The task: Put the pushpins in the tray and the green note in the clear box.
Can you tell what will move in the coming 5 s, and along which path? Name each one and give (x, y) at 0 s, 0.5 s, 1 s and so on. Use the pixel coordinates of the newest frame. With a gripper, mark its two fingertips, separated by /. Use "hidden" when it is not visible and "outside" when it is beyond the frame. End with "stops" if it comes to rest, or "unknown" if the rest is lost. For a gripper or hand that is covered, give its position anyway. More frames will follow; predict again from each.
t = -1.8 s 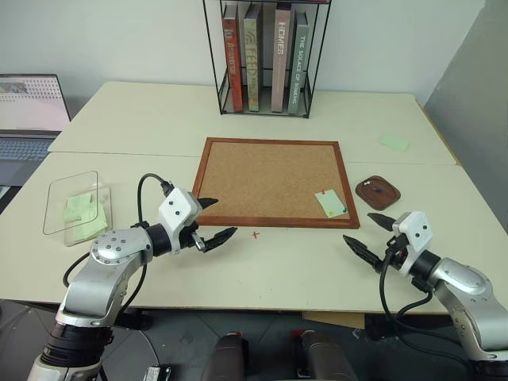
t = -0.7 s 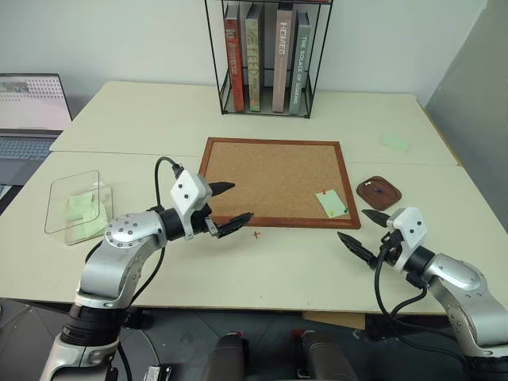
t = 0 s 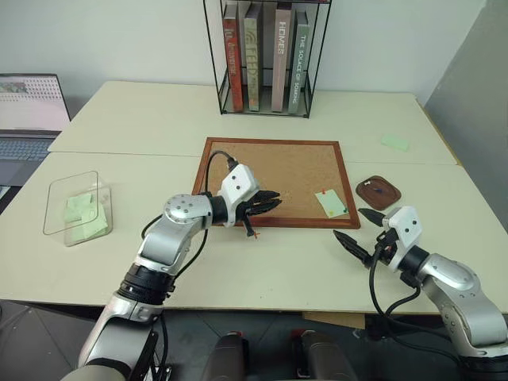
left gripper: (280, 194)/(282, 201) (292, 200)/(293, 202) (295, 207)/(295, 209) (294, 206)/(294, 208) (294, 206)/(294, 208) (294, 207)/(294, 209) (294, 208)/(294, 210) stops
right gripper: (358, 209)/(333, 230) (356, 203)/(331, 224) (337, 176)/(312, 192) (329, 183)/(312, 191) (320, 187)/(321, 191) (316, 176)/(316, 179) (359, 185)/(358, 187) (377, 190)/(376, 193) (376, 174)/(375, 178) (386, 175)/(363, 182) (360, 198)/(348, 204)

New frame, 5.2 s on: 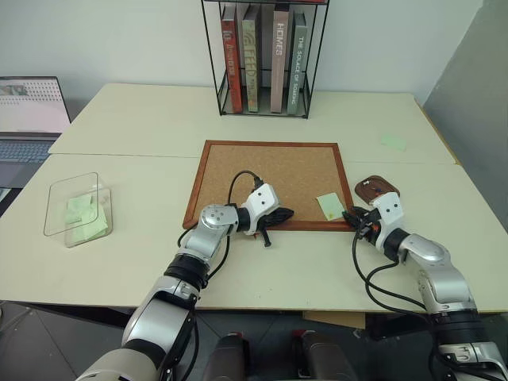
green pushpin: (345, 213) hidden hidden hidden hidden hidden (375, 190) (375, 190) hidden hidden hidden
green paper note: (331, 206) (331, 206) (331, 206) (331, 206) (331, 206) (330, 206) (329, 206) (329, 206) (322, 199) (317, 194) (311, 193)
left gripper: (294, 211)/(294, 214) (294, 211)/(294, 214) (293, 211)/(293, 214) (293, 211)/(293, 214) (293, 211)/(293, 214) (292, 211)/(292, 214) (292, 211)/(292, 214) (292, 211)/(292, 214) (292, 211)/(292, 214) (292, 195)/(295, 207) (292, 168)/(302, 195)
right gripper: (349, 208)/(342, 213) (348, 206)/(346, 209) (363, 190)/(361, 193) (373, 189)/(371, 191) (373, 169)/(369, 170) (353, 189)/(341, 196) (336, 206)/(321, 216) (328, 211)/(325, 214) (322, 195)/(320, 198) (318, 190)/(317, 193) (313, 188)/(311, 191)

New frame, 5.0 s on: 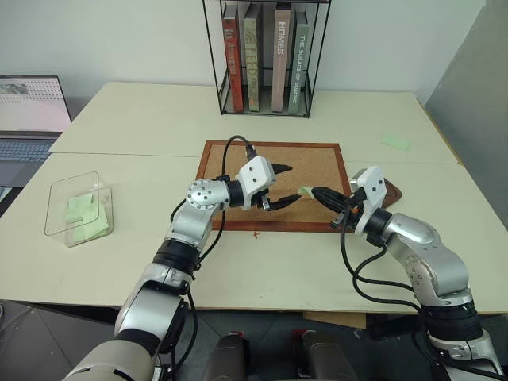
green paper note: (311, 193) (304, 195) (301, 197) (298, 204) (298, 204) (298, 205) (298, 202) (298, 198) (209, 186) (79, 182) (55, 190)
left gripper: (292, 168)/(302, 195) (304, 174)/(310, 201) (305, 190)/(304, 199) (305, 200)/(306, 202) (301, 202)/(302, 204) (298, 204)/(298, 206) (295, 202)/(296, 203) (296, 199)/(297, 201) (206, 188)/(207, 191) (78, 186)/(78, 188) (55, 195)/(56, 198)
right gripper: (313, 188)/(311, 191) (307, 190)/(306, 193) (304, 189)/(302, 192) (305, 187)/(303, 190) (334, 188)/(332, 191) (363, 189)/(361, 191) (367, 186)/(364, 190) (391, 154)/(363, 163) (322, 162)/(301, 186) (252, 187)/(240, 221) (248, 184)/(236, 221)

